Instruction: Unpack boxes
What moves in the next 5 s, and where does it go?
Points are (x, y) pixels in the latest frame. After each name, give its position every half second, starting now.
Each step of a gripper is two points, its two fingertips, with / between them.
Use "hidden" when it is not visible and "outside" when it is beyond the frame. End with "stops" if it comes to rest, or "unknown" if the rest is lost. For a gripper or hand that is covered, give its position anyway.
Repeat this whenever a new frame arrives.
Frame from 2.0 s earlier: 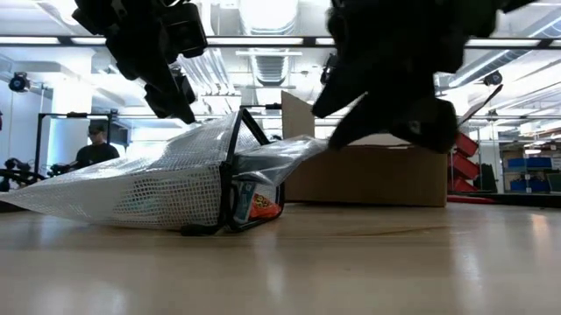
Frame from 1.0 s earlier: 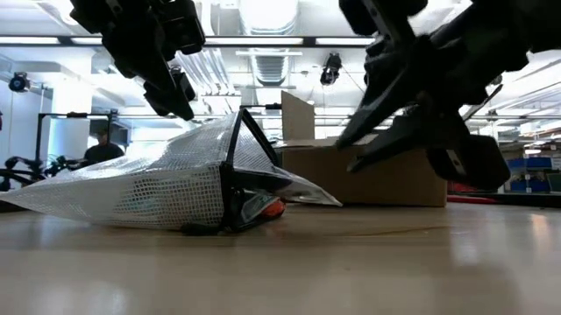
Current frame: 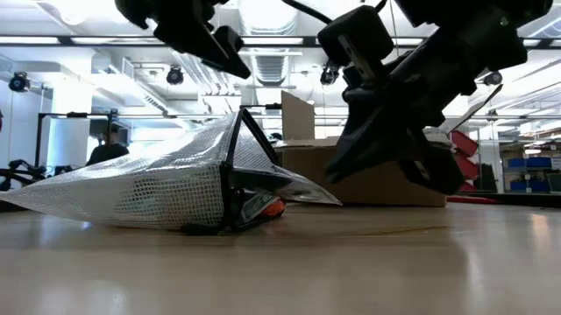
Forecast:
robot's left gripper: (245, 74)/(228, 62) (257, 84)/(235, 82) (258, 99)/(227, 102) (260, 109)/(230, 114) (261, 111)/(233, 116) (262, 107)/(236, 112) (271, 93)/(246, 97) (264, 95)/(238, 99) (254, 100)/(226, 103) (237, 120)/(210, 122) (237, 120)/(210, 123)
robot's right gripper: (327, 178)/(327, 178) (322, 179)/(322, 179) (330, 174)/(330, 174) (301, 170)/(302, 171) (280, 179)/(292, 199) (273, 183)/(283, 196) (275, 185)/(280, 192) (268, 198)/(270, 201) (252, 183)/(252, 183) (251, 179)/(251, 179) (249, 175)/(249, 175)

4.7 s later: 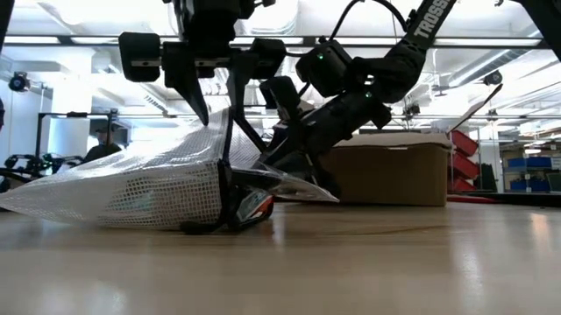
translucent mesh zipper pouch: (160, 180) (158, 180) (156, 179) (154, 179) (151, 178) (146, 176) (139, 175) stops
clear plastic packet of black strips: (274, 184) (273, 184) (287, 191) (326, 206) (362, 221) (381, 232) (390, 233) stops
small white and teal box: (239, 204) (237, 204) (234, 204) (232, 205) (230, 202) (228, 189) (207, 186) (207, 186) (202, 186) (198, 184) (195, 181)
small orange packet: (260, 208) (258, 207) (256, 207) (254, 208) (252, 207) (247, 199) (231, 188) (235, 186) (231, 188) (226, 182) (220, 176)
white-capped bottle with green label: (158, 198) (154, 198) (150, 198) (147, 198) (143, 198) (134, 198) (128, 197) (128, 197) (126, 197) stops
robot's left gripper: (237, 120)/(209, 123) (237, 120)/(209, 123) (234, 120)/(207, 123) (227, 113)/(215, 113) (228, 113)/(217, 114) (245, 114)/(203, 116) (220, 99)/(188, 98) (219, 99)/(170, 95) (208, 102)/(156, 98) (197, 113)/(145, 110) (217, 96)/(164, 99)
robot's right gripper: (249, 176)/(249, 176) (249, 174)/(249, 174) (246, 167)/(246, 167) (244, 163)/(244, 163) (244, 163)/(244, 163) (244, 158)/(244, 158) (230, 138)/(230, 138) (231, 138)/(231, 138) (233, 136)/(233, 136) (228, 117)/(228, 117) (228, 116)/(228, 116)

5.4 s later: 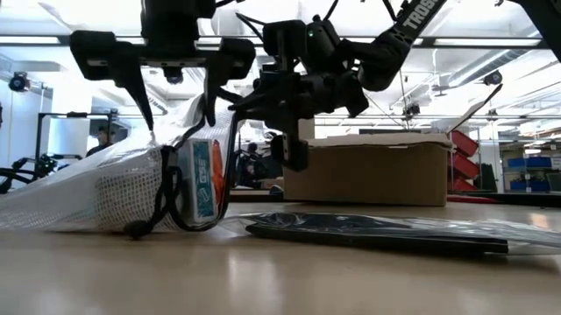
translucent mesh zipper pouch: (136, 177) (134, 174) (135, 173) (150, 166) (191, 137) (238, 89) (243, 96) (222, 142) (215, 142) (199, 130) (197, 119)
small white and teal box: (193, 179) (188, 171) (193, 171) (217, 162) (253, 128) hidden hidden (168, 203) stops
small orange packet: (216, 171) (211, 163) (214, 162) (236, 156) (271, 114) hidden hidden hidden hidden hidden (240, 199)
white-capped bottle with green label: (121, 198) (120, 196) (123, 195) (142, 189) (193, 156) (243, 94) (242, 105) (214, 171) (205, 178) (187, 157) (187, 136)
robot's left gripper: (208, 125)/(155, 129) (200, 131)/(156, 135) (186, 136)/(186, 136) (188, 116)/(188, 116) (194, 81)/(194, 81) (212, 49)/(212, 49) (252, 15)/(252, 15) (240, 57)/(240, 57) (223, 58)/(223, 58) (211, 37)/(211, 37) (208, 23)/(208, 23)
robot's right gripper: (230, 108)/(230, 108) (225, 94)/(225, 94) (224, 92)/(224, 92) (225, 88)/(225, 88) (231, 46)/(231, 46) (237, 10)/(237, 10) outside (260, 21)/(260, 21) (274, 67)/(277, 78) (270, 107)/(277, 129) (266, 76)/(267, 102)

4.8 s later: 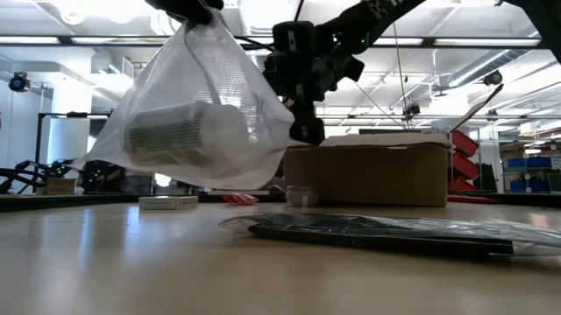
translucent mesh zipper pouch: (195, 118) (200, 120) (205, 123) (210, 125) (237, 139) (264, 153) (285, 166) (285, 171) (289, 179) (293, 178) (273, 168)
clear plastic packet of black strips: (394, 234) (394, 234) (394, 234) (394, 234) (392, 234) (389, 234) (387, 235) (387, 236) (387, 236) (387, 236) (375, 235)
white-capped bottle with green label: (186, 135) (188, 139) (191, 143) (193, 147) (217, 162) (242, 177) (262, 189) (265, 189) (267, 188) (267, 188) (241, 187)
brown cardboard box: (366, 166) (366, 166) (366, 166) (366, 166) (366, 166) (366, 166) (366, 166) (366, 166) (376, 167) (385, 167) (385, 167)
robot's left gripper: (212, 22)/(212, 22) (205, 24)/(205, 24) (208, 26)/(208, 26) (218, 31)/(218, 31) (227, 29)/(227, 29) (194, 29)/(193, 27) (209, 58)/(204, 52) (227, 73)/(223, 61) (227, 61)/(223, 41) (197, 58)/(189, 37) (197, 59)/(189, 37)
robot's right gripper: (263, 98)/(268, 121) (254, 63)/(253, 92) (247, 44)/(243, 74) (241, 18)/(236, 49) (242, 23)/(242, 23) (265, 16)/(265, 16) outside (286, 54)/(286, 54) (334, 156)/(334, 156) (370, 156)/(370, 156) (335, 87)/(335, 87)

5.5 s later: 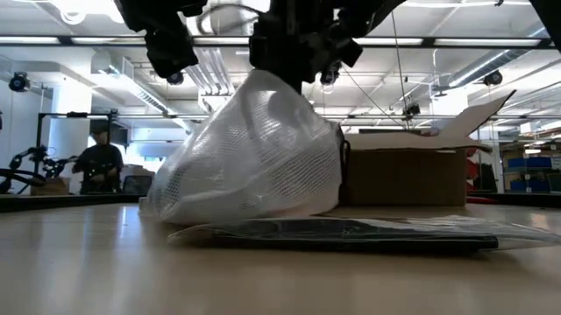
small white and teal box: (168, 203) (168, 203) (168, 203) (168, 203) (168, 203) (168, 203) (168, 203) hidden (256, 101) (334, 91) (397, 184)
robot's left gripper: (192, 59)/(184, 37) (177, 128)/(183, 123) (172, 183)/(199, 174) (164, 189)/(194, 185) (167, 210)/(202, 205) (156, 189)/(190, 188) (157, 213)/(193, 212) (182, 198)/(207, 194) (253, 112)/(273, 93) (333, 105)/(353, 74) (335, 107)/(361, 71)
robot's right gripper: (248, 82)/(248, 82) (257, 80)/(257, 80) (267, 70)/(268, 89) (281, 73)/(282, 102) (292, 73)/(291, 103) (295, 74)/(293, 105) (296, 75)/(294, 105) (297, 79)/(295, 107) (316, 81)/(318, 99) (339, 74)/(343, 89) (341, 75)/(345, 90)

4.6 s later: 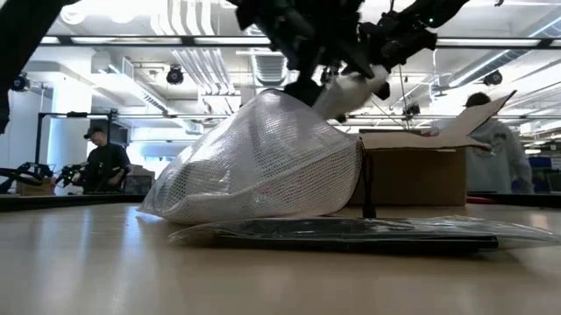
translucent mesh zipper pouch: (259, 164) (259, 164) (259, 164) (259, 164) (259, 164) (259, 164) (259, 164) (253, 163) (247, 162) (215, 159) (180, 154)
small white and teal box: (349, 93) (408, 207) stops
small orange packet: hidden hidden hidden hidden hidden hidden hidden hidden (254, 107) (219, 94) (205, 139)
white-capped bottle with green label: (215, 187) (215, 187) (215, 187) (215, 187) (215, 187) (215, 187) (215, 187) (210, 188) (206, 190) (183, 190) (160, 190)
robot's left gripper: (344, 113)/(367, 75) (314, 108)/(339, 83) (236, 131)/(251, 135) (222, 184)/(238, 179) (229, 203)/(246, 197) (248, 196)/(249, 196) (246, 127)/(246, 127) (273, 93)/(273, 93) (257, 102)/(257, 102) (221, 98)/(220, 98) (195, 89)/(185, 84)

